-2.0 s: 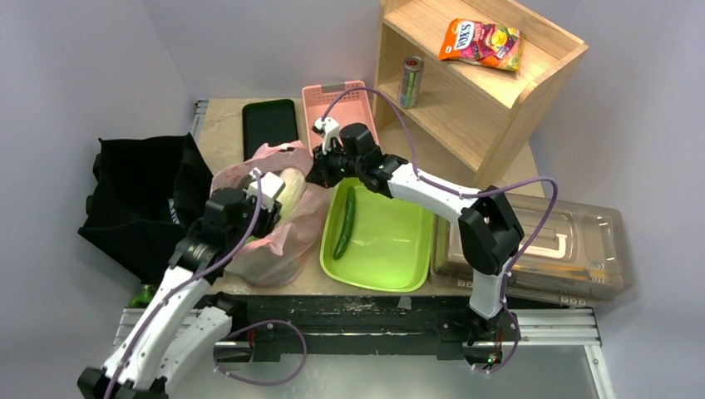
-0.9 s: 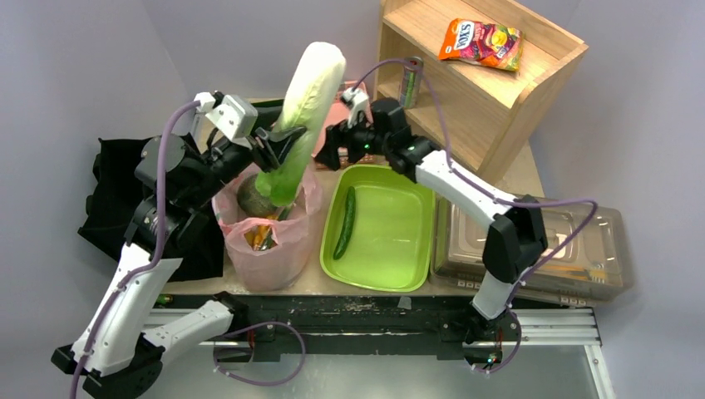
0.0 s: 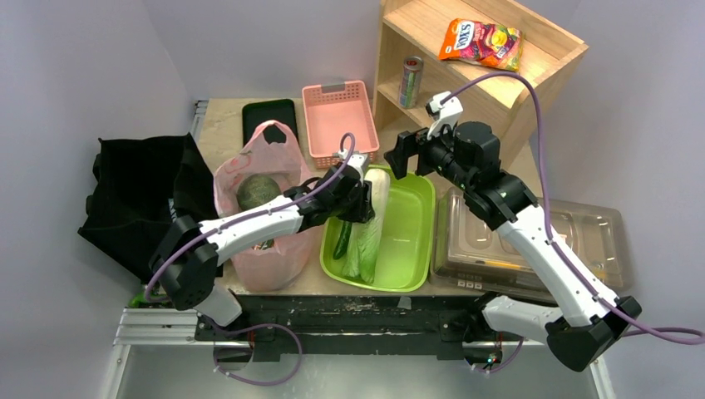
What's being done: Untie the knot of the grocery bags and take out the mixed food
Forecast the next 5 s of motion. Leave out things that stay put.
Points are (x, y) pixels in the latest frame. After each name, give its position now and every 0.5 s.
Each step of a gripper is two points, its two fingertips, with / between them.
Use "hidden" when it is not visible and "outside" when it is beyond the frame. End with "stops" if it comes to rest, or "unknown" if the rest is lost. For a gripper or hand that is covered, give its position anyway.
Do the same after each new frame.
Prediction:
pink plastic bag: (266, 213) (266, 213) (267, 214) (266, 218) (264, 225) (258, 233) (262, 229) (267, 223) (269, 214) (268, 216) (273, 226)
napa cabbage: (368, 226) (378, 231) stops
wrapped green onions: hidden (280, 219) (281, 217) (278, 223) (270, 238) (261, 253) (269, 240) (279, 225) (280, 213) hidden hidden
bread slice: hidden hidden hidden hidden (240, 252) (238, 250) (240, 248) (243, 246) (244, 230) (237, 231) (246, 229)
braided bread loaf: (260, 235) (260, 235) (261, 233) (263, 228) (256, 241) (250, 251) (256, 243) (264, 231) (263, 220) hidden hidden
robot's left gripper: (360, 211)/(372, 214) (336, 156)/(361, 176) (272, 197)/(279, 209) (261, 253)/(264, 277) (252, 205)/(264, 220) (263, 212)/(274, 242) (269, 187)/(282, 217) (256, 182)/(268, 212) (248, 174)/(258, 205) (259, 198)/(262, 212) (271, 226)/(269, 251)
robot's right gripper: (385, 153)/(418, 140) (369, 143)/(401, 128) (308, 157)/(329, 138) (287, 176)/(288, 174) (284, 190)/(284, 189) (284, 197)/(284, 196) (292, 188)/(293, 187) (297, 184)/(297, 183) (299, 188)/(299, 187) (301, 191)/(302, 191) (307, 196)/(307, 195)

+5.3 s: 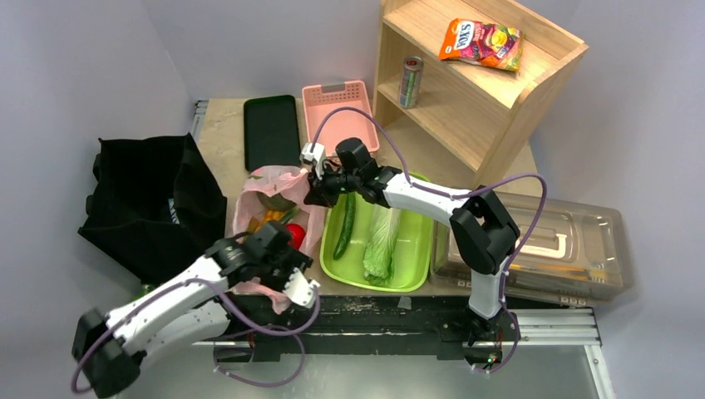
pink plastic bag: (278, 233) (276, 226) (275, 220) (274, 215) (269, 215) (270, 213) (272, 212) (273, 217) (273, 222) stops
red apple: (293, 236) hidden hidden hidden hidden hidden (291, 233) (290, 236) (290, 239) (290, 230) (290, 203)
robot's left gripper: (300, 261)/(288, 283) (298, 233)/(295, 260) (271, 202)/(282, 228) (274, 199)/(284, 228) (230, 203)/(255, 229) (226, 195)/(252, 216) (293, 237)/(294, 260) (279, 212)/(290, 238) (287, 219)/(292, 247) (300, 224)/(293, 252) (291, 196)/(292, 224)
robot's right gripper: (305, 201)/(306, 200) (311, 199)/(311, 198) (310, 197)/(311, 196) (297, 175)/(297, 174) (305, 175)/(305, 174) (310, 168)/(311, 167) (296, 190)/(297, 189) (300, 201)/(300, 199) (301, 202)/(301, 201) (305, 204)/(305, 203) (306, 202)/(306, 201)

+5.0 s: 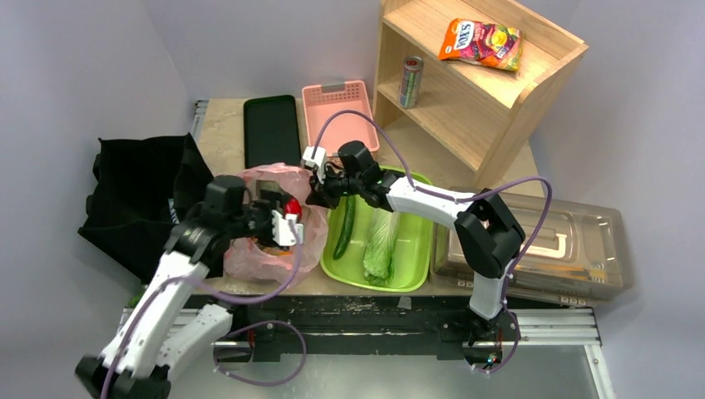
red apple: (290, 209) (291, 84) (333, 105) (322, 133) stops
wrapped green onions: hidden (278, 228) (278, 228) (278, 227) (278, 227) hidden hidden (280, 226) hidden (275, 222) (293, 231)
robot's left gripper: (292, 200)/(292, 227) (282, 66)/(302, 93) (325, 103)/(339, 120) (274, 75)/(296, 98) (274, 222)/(277, 230) (277, 225)/(282, 245) (276, 232)/(279, 241) (272, 226)/(277, 238) (274, 224)/(280, 239) (265, 222)/(266, 223) (265, 239)/(266, 241)

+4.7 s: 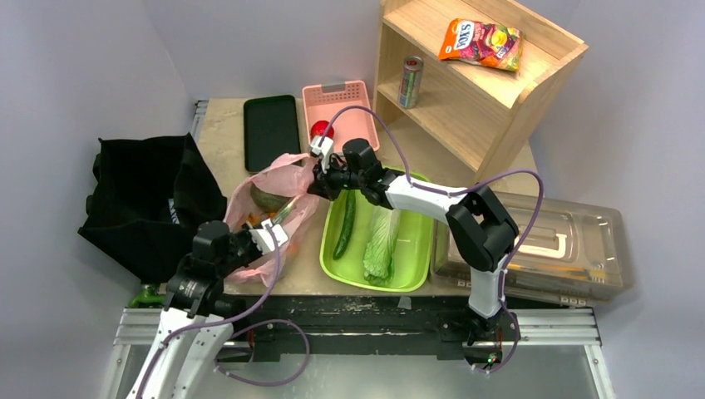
wrapped green onions: (275, 222) (305, 238) (315, 140) (335, 203) (347, 250) (334, 230) (350, 237) (359, 242) stops
bread slice: hidden (251, 240) (249, 240) hidden (246, 242) hidden hidden hidden (249, 242) hidden (260, 206)
robot's left gripper: (263, 232)/(264, 234) (269, 252)/(269, 253) (284, 177)/(285, 179) (311, 209)/(312, 212) (330, 252)/(329, 254) (340, 226)/(341, 227) (344, 213)/(364, 232) (283, 182)/(301, 210) (255, 217)/(266, 244) (253, 224)/(259, 242) (259, 201)/(259, 202)

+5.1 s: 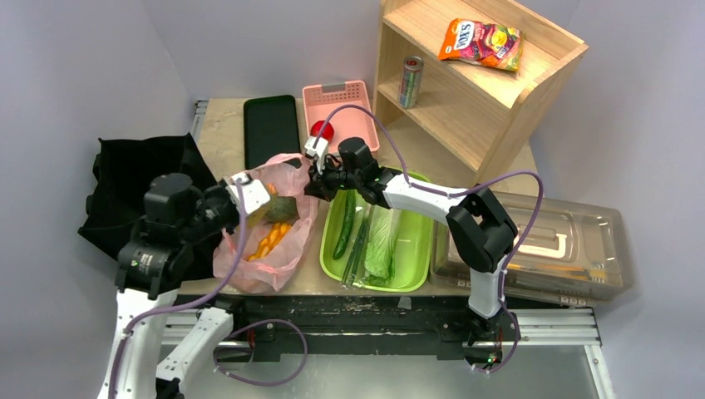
bread slice: (260, 206) (265, 97) (281, 121) (283, 127) stops
braided bread loaf: (269, 240) (269, 240) (271, 240) (271, 240) (272, 240) (273, 241) (271, 242) (267, 245) (266, 240) (266, 188) (255, 85)
robot's left gripper: (259, 193)/(259, 194) (263, 60)/(264, 60) (284, 114)/(285, 114) (256, 107)/(284, 113) (227, 124)/(252, 142) (273, 230)/(278, 246) (268, 238)/(271, 247) (266, 240)/(272, 254) (271, 242)/(271, 243) (265, 226)/(266, 228) (253, 74)/(255, 75)

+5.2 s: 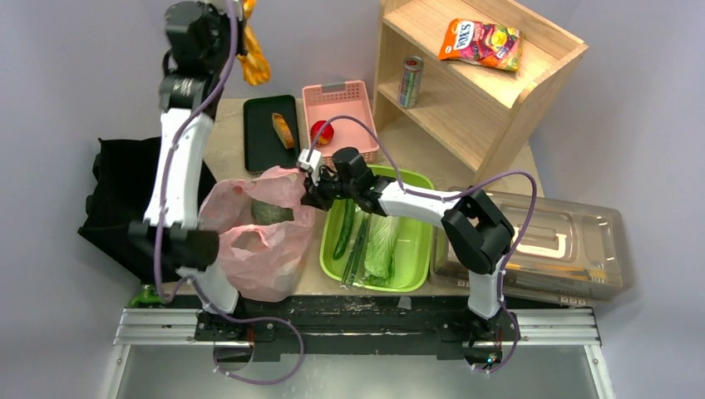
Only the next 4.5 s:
pink plastic bag: (259, 234) (268, 235) (267, 235) (261, 233) (262, 232) (263, 232) (269, 234) stops
braided bread loaf: (251, 42) (264, 127) stops
robot's left gripper: (241, 18)/(243, 19) (260, 110)/(261, 111) (244, 103)/(269, 110) (250, 158)/(255, 165) (274, 264)/(274, 268) (285, 262)/(286, 268) (280, 257)/(280, 276) (291, 257)/(292, 277) (257, 233)/(264, 252) (277, 242)/(281, 266)

